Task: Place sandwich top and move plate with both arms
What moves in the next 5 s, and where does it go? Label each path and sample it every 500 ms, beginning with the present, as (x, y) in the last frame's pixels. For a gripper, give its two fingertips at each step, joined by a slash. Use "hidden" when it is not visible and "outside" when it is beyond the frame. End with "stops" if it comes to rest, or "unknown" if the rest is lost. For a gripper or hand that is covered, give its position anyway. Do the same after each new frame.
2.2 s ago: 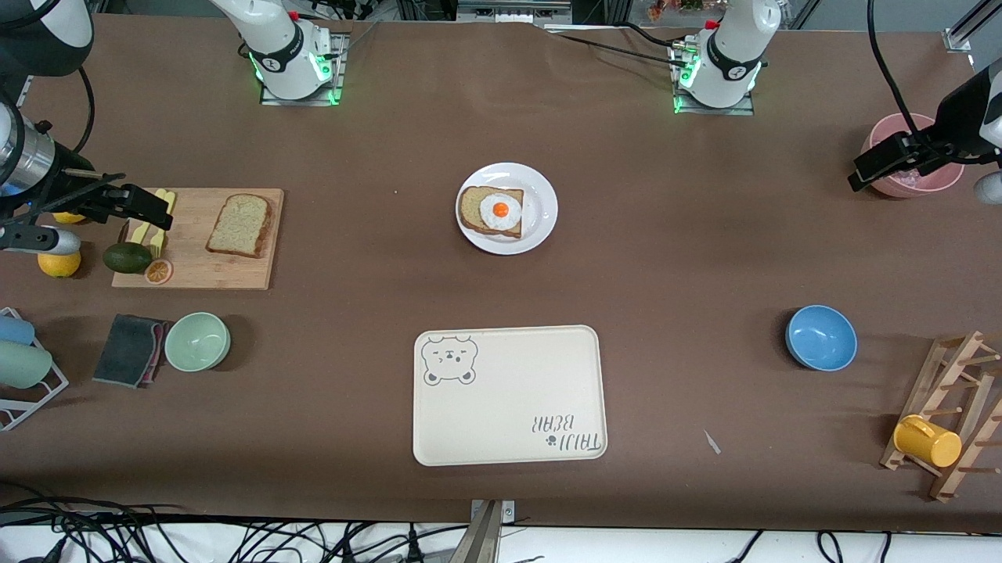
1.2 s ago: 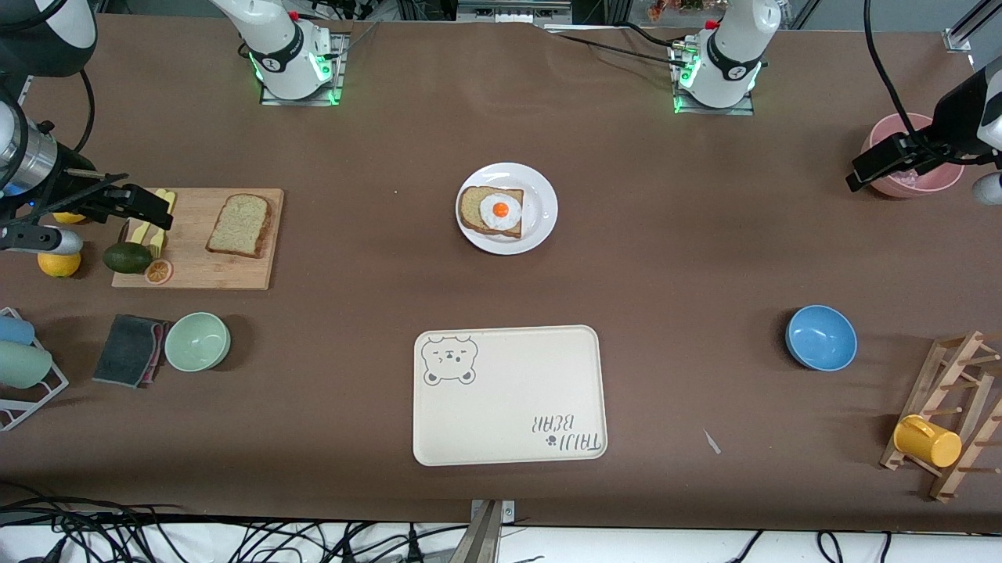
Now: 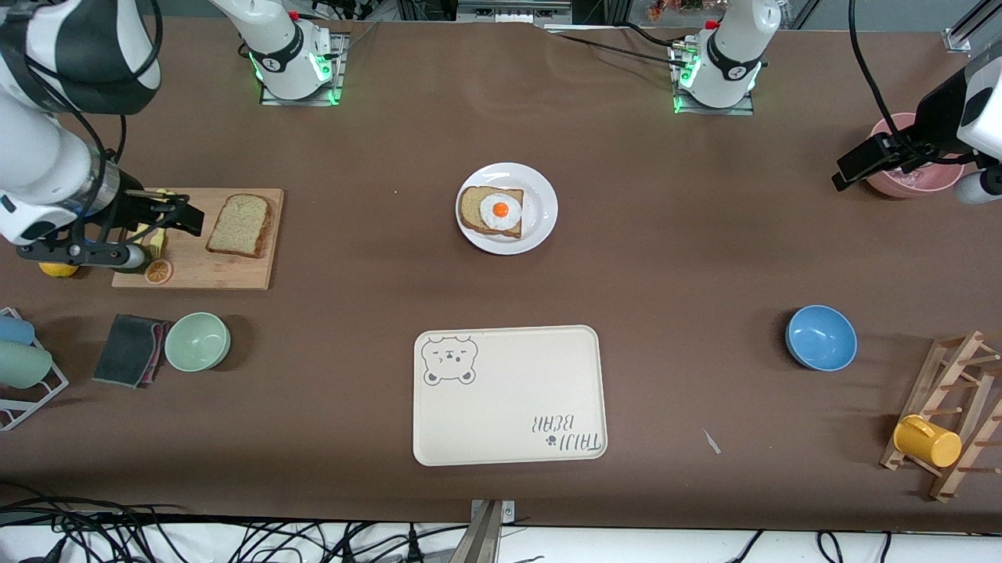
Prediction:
robot's left gripper: (837, 183)/(898, 167) (840, 184)/(901, 168) (840, 184)/(901, 168) (844, 184)/(904, 167) (843, 184)/(904, 167) (844, 184)/(904, 168) (833, 188)/(893, 172) (839, 202)/(897, 185) (830, 201)/(889, 185) (810, 197)/(870, 184) (818, 203)/(877, 188)
robot's right gripper: (139, 226)/(197, 231) (165, 235)/(219, 238) (204, 237)/(248, 240) (229, 237)/(261, 242) (242, 237)/(270, 244) (245, 236)/(273, 242) (247, 235)/(274, 241) (248, 231)/(271, 236) (245, 228)/(266, 233) stops

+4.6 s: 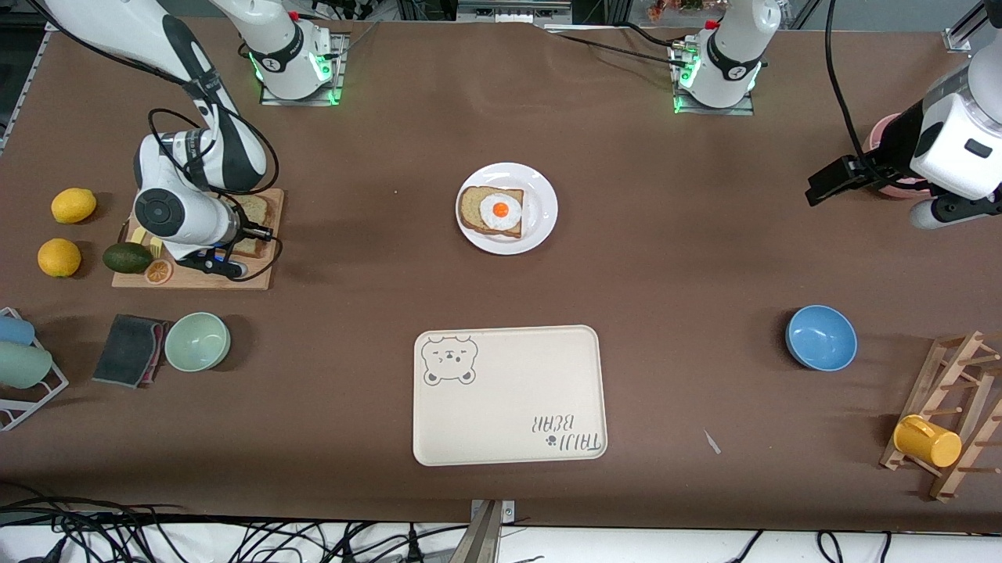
plain bread slice: (240, 225) (239, 225) (238, 225) (234, 224) (271, 222) (340, 220) (421, 215) (478, 210) (497, 208) stops
robot's left gripper: (810, 198)/(870, 184) (819, 205)/(878, 190) (826, 208)/(887, 192) (848, 211)/(907, 191) (886, 210)/(942, 187) (879, 211)/(935, 189) (877, 211)/(933, 189) (878, 213)/(933, 190) (873, 215)/(927, 193) (872, 215)/(926, 193) (864, 218)/(917, 197)
robot's right gripper: (244, 227)/(264, 232) (247, 227)/(261, 230) (255, 229)/(256, 229) (252, 228)/(253, 228) (249, 228)/(250, 228) (311, 213)/(312, 213) (426, 198)/(427, 198) (487, 188)/(488, 188) (497, 185)/(498, 186) (500, 188)/(503, 188) (469, 194)/(505, 201)

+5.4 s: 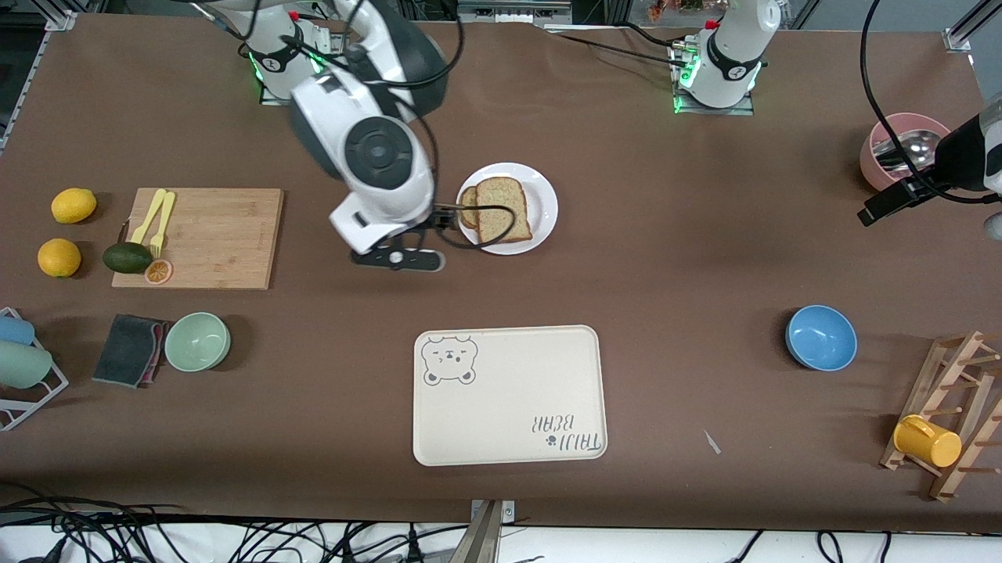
robot's left gripper: (863, 219)/(915, 197) (849, 227)/(901, 207) (829, 222)/(883, 215) (761, 239)/(799, 235) (672, 234)/(702, 236) (600, 234)/(626, 239) (576, 230)/(598, 237) (562, 217)/(580, 228) (547, 208)/(565, 219) (541, 206)/(557, 215) (533, 201)/(544, 206)
robot's right gripper: (387, 220)/(439, 225) (290, 242)/(345, 250) (220, 254)/(277, 254) (176, 246)/(233, 249) (148, 243)/(202, 247) (136, 226)/(195, 229) (115, 220)/(168, 228) (111, 226)/(163, 234) (105, 228)/(158, 236) (101, 222)/(154, 231) (92, 213)/(148, 223)

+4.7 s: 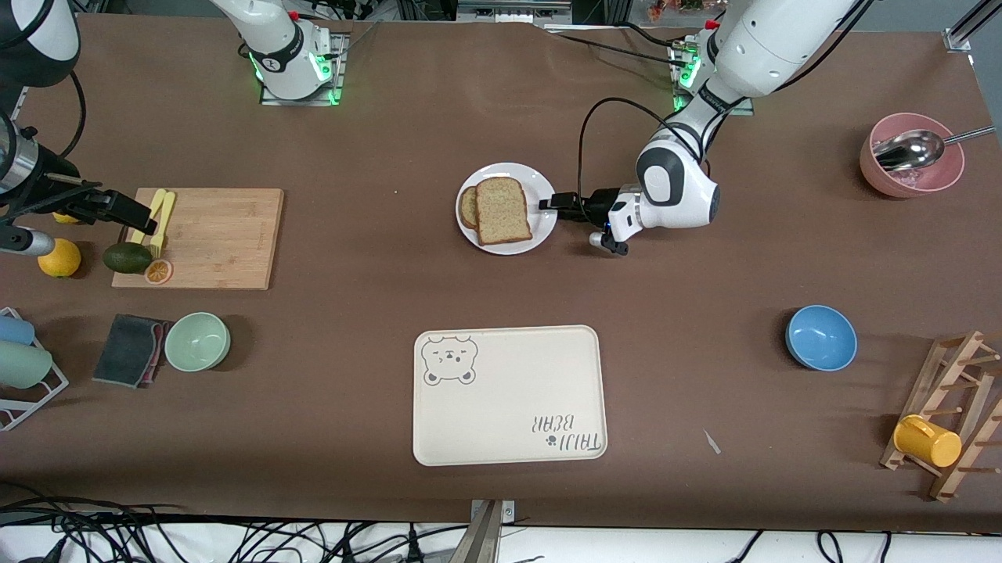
plain bread slice: (503, 211) (498, 211) (495, 216) (492, 247) (503, 307) (506, 355) (508, 381) (509, 388) stops
white plate: (507, 208) (503, 208) (499, 211) (495, 240) (503, 299) (505, 345) (506, 369) (506, 375) stops
bread slice with fried egg: (492, 211) (487, 211) (484, 216) (479, 247) (484, 310) (487, 358) (489, 383) (490, 389) stops
robot's left gripper: (539, 205)/(554, 213) (533, 201)/(539, 204) (534, 203)/(535, 204) (530, 228)/(531, 229) (540, 280)/(540, 280) (541, 324)/(542, 324) (534, 347)/(535, 347) (531, 349)/(536, 348) (540, 360)/(558, 357) (564, 343)/(584, 344) (619, 299)/(643, 307)
robot's right gripper: (97, 219)/(151, 228) (89, 213)/(146, 223) (88, 213)/(144, 223) (81, 207)/(138, 218) (81, 207)/(139, 218) (80, 207)/(138, 218) (77, 207)/(135, 218) stops

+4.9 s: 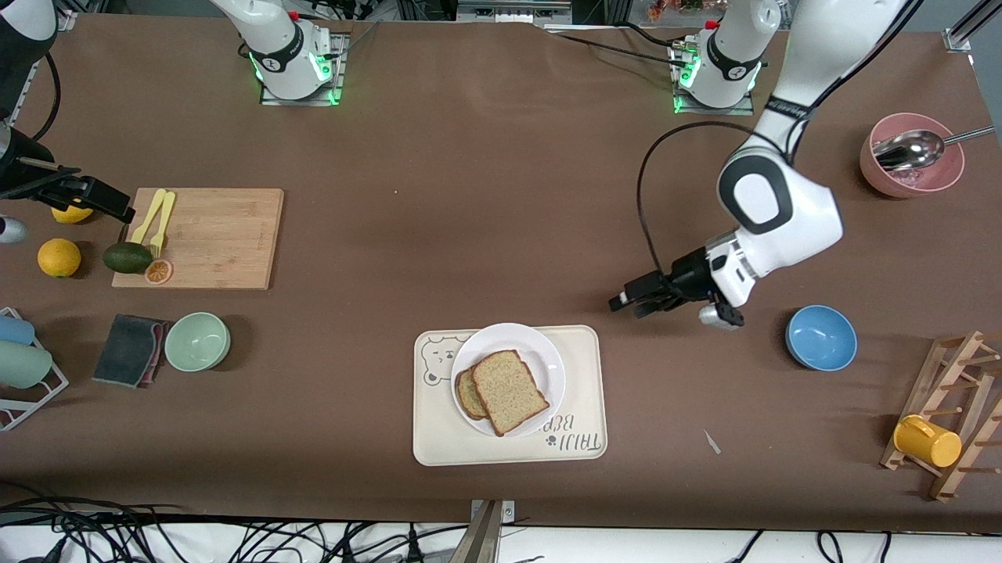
robot's left gripper: (608, 309)/(631, 315) (676, 263)/(707, 272) (743, 230)/(785, 232) (799, 190)/(851, 185) (822, 179)/(877, 171) (833, 191)/(888, 182) (871, 193)/(930, 182) (872, 193)/(931, 182) (873, 191)/(935, 181) (866, 190)/(928, 180) (863, 189)/(926, 180)

